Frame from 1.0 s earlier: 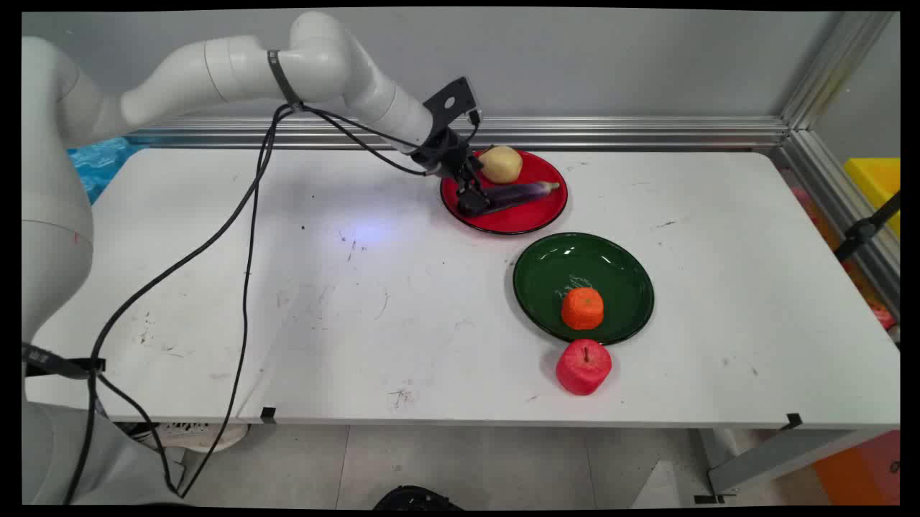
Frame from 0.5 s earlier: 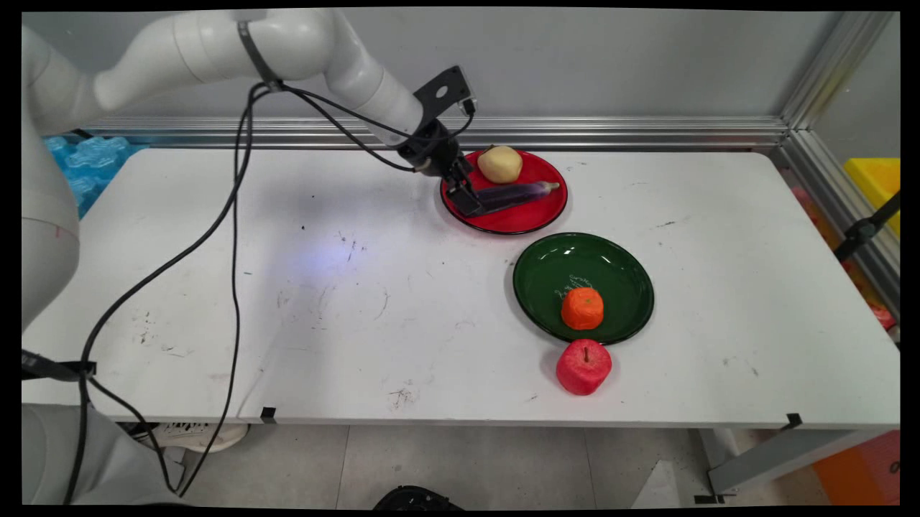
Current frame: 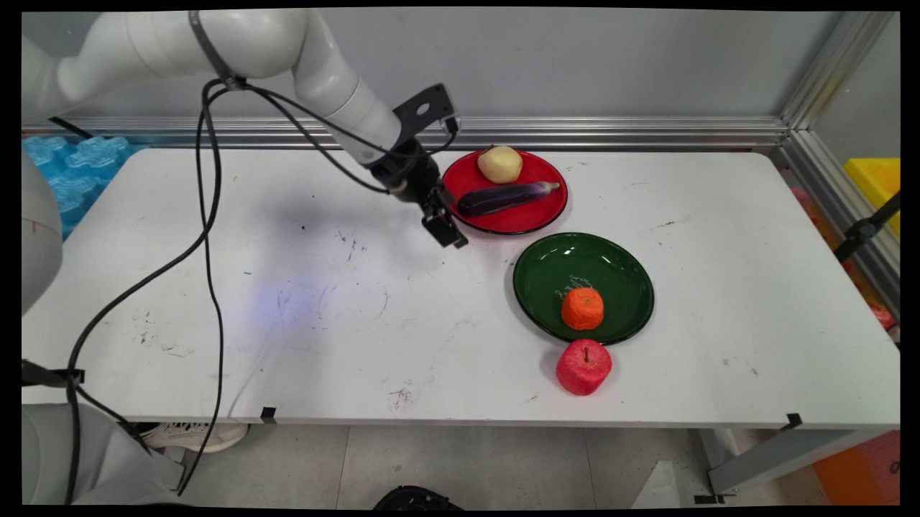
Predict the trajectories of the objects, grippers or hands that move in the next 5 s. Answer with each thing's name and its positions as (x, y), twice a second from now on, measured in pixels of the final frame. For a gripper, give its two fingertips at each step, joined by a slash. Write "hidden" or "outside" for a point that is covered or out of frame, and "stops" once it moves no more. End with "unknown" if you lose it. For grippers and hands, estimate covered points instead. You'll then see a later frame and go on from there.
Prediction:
orange: (582, 309) (582, 309) (582, 309) (582, 309) (582, 309) (582, 309) (583, 309) (584, 305) (579, 287) (550, 255) (514, 227)
robot gripper: (448, 244)/(466, 241) (452, 271)/(469, 270) (484, 287)/(502, 284) (515, 299)/(533, 295) (546, 311)/(564, 305) (573, 322)/(591, 315) (580, 328)/(597, 318) (581, 322)/(597, 312) (574, 304)/(592, 295) (546, 272)/(562, 264) (510, 243)/(527, 234)

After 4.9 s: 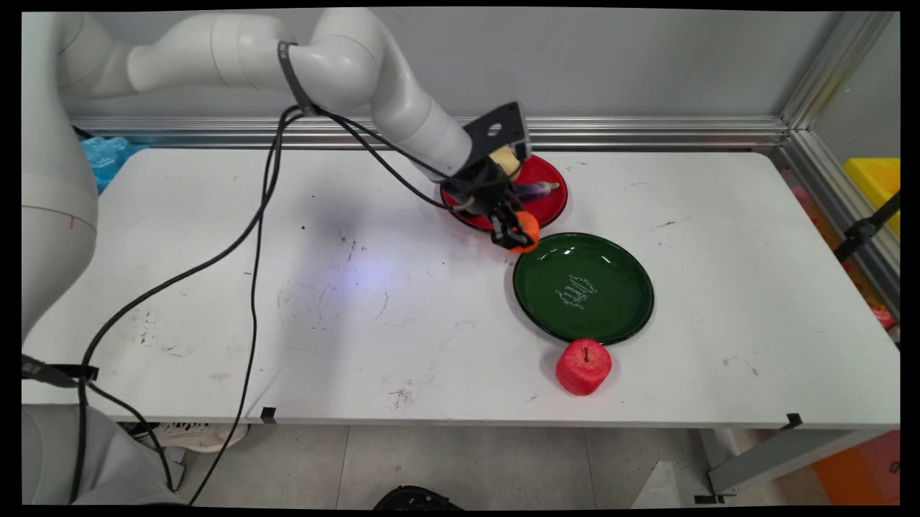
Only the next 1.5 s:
orange: (519, 233) (504, 213) (502, 205) (505, 205)
robot gripper: (516, 248)/(532, 240) (498, 229)/(515, 220) (497, 222)/(513, 213) (499, 223)/(517, 213)

